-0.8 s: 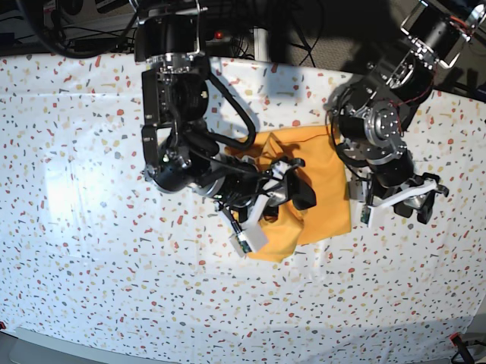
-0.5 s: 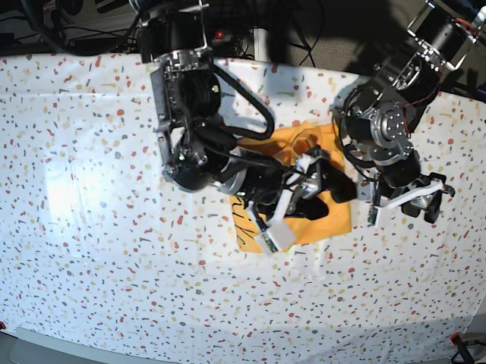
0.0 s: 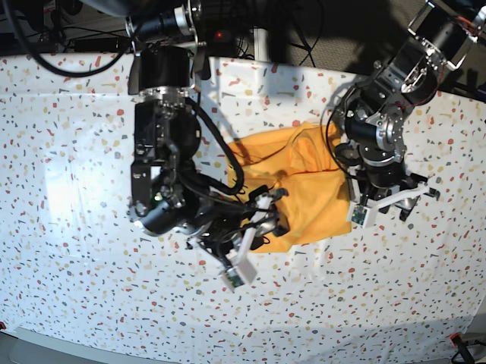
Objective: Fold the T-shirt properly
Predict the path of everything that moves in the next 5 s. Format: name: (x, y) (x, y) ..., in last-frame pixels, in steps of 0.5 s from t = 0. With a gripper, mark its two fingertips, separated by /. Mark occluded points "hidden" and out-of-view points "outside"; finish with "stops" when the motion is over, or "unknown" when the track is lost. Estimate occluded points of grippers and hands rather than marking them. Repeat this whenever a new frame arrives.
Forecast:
yellow T-shirt with black lettering: (289, 189) (289, 189) (289, 189) (289, 189) (289, 189) (293, 192) (308, 200) (314, 199) (319, 196) stops
robot's left gripper: (407, 219)/(389, 212) (283, 208)/(264, 190) (295, 200)/(279, 184) (278, 195)/(261, 179) (303, 196)/(285, 182) (342, 225)/(341, 224) (373, 242)/(372, 242) (382, 244)/(364, 237) (329, 212)/(309, 202) (311, 176)/(291, 167) (326, 160)/(308, 150)
robot's right gripper: (301, 232)/(281, 248) (203, 232)/(186, 240) (197, 230)/(180, 239) (198, 231)/(181, 240) (197, 230)/(180, 239) (198, 228)/(181, 237) (201, 227)/(185, 236) (207, 228)/(187, 239) (228, 285)/(206, 294) (276, 272)/(258, 284) (281, 218)/(265, 233)

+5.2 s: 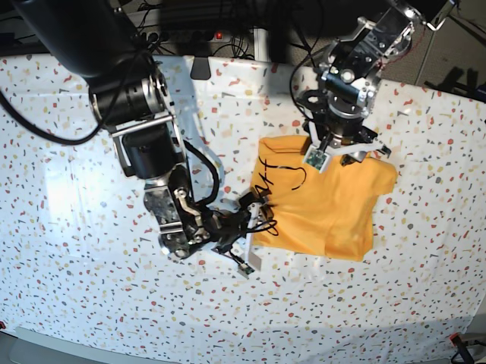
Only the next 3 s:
yellow T-shirt with black lettering: (320, 197) (301, 197) (298, 195) (296, 193) (294, 191) (300, 194) (305, 197)
robot's left gripper: (342, 164)/(324, 154) (348, 185)/(330, 174) (347, 187)/(329, 175) (369, 200)/(350, 192) (314, 168)/(296, 155) (330, 163)/(316, 148) (336, 198)/(322, 183)
robot's right gripper: (267, 213)/(250, 225) (239, 181)/(223, 191) (251, 159)/(236, 173) (265, 175)/(249, 194) (235, 173)/(218, 190) (266, 150)/(249, 166) (294, 149)/(277, 165)

